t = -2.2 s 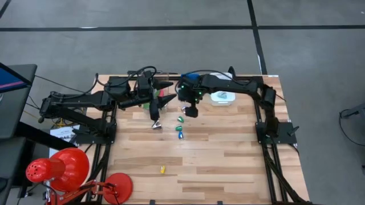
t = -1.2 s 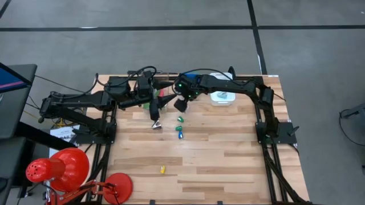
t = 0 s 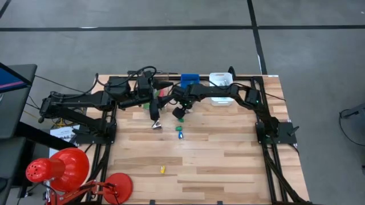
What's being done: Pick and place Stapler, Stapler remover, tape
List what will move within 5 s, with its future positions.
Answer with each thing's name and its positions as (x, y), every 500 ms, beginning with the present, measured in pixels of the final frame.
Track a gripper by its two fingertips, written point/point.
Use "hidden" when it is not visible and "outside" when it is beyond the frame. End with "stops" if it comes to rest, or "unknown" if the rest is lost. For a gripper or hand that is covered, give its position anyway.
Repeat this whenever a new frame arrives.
robot's right gripper: (180, 112)/(186, 105) (182, 114)/(188, 106) (184, 112)/(188, 104) (189, 114)/(191, 108) (190, 112)/(191, 109) (190, 112)/(191, 110) (190, 110)/(190, 110) (190, 111)/(190, 109) stops

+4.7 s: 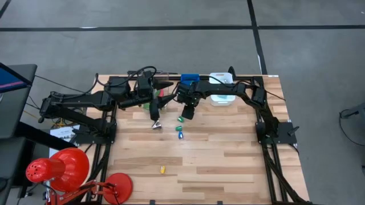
robot's right gripper: (187, 110)/(188, 107) (188, 113)/(190, 107) (187, 112)/(189, 108) (188, 111)/(189, 109) (189, 110)/(189, 110) (190, 109)/(190, 109) (195, 99)/(195, 99) (203, 87)/(203, 87) (213, 80)/(213, 80) (218, 84)/(218, 84) (221, 85)/(221, 85)

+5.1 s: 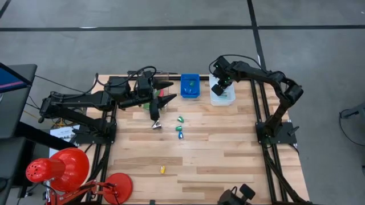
robot's right gripper: (221, 85)/(221, 85) (217, 87)/(219, 84) (212, 90)/(215, 84) (194, 97)/(196, 91) (188, 116)/(189, 111) (197, 124)/(197, 123) (210, 126)/(210, 126) (219, 127)/(219, 127) (222, 128)/(222, 128) (225, 129)/(225, 129) (227, 126)/(227, 126)

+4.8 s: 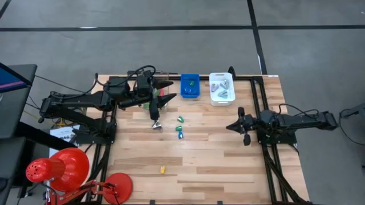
robot's left gripper: (174, 83)/(176, 94) (174, 83)/(176, 94) (174, 83)/(176, 94) (174, 83)/(176, 94) (174, 83)/(176, 94) (174, 83)/(176, 94) (173, 83)/(176, 93) (174, 85)/(176, 95) (176, 94)/(175, 105) (176, 106)/(173, 116) (172, 116)/(169, 126)

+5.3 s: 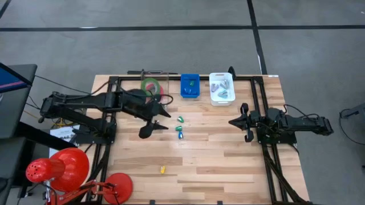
metal staple remover: (156, 125) (156, 125) hidden hidden hidden hidden hidden hidden hidden hidden (176, 118)
robot's left gripper: (171, 118)/(168, 129) (166, 123)/(165, 135) (159, 124)/(159, 135) (157, 123)/(158, 133) (159, 125)/(160, 133) (159, 127)/(160, 132) (159, 125)/(160, 129) (159, 127)/(160, 128) (160, 129)/(160, 129) (165, 129)/(165, 129) (176, 122)/(176, 122)

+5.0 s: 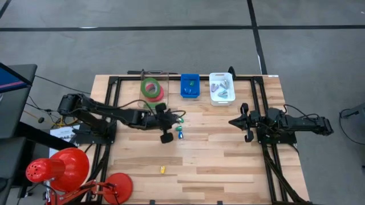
metal staple remover: (176, 118) (186, 101) (191, 85) (193, 75) (204, 68) (208, 60) (205, 45) (202, 32) (202, 30) (214, 41) (224, 56)
robot's left gripper: (176, 122)/(176, 122) (186, 104)/(186, 105) (192, 90)/(192, 90) (193, 80)/(193, 80) (203, 73)/(203, 74) (208, 64)/(208, 64) (206, 50)/(206, 50) (200, 36)/(200, 36) (197, 30)/(197, 30) (214, 44)/(214, 44) (224, 59)/(224, 59)

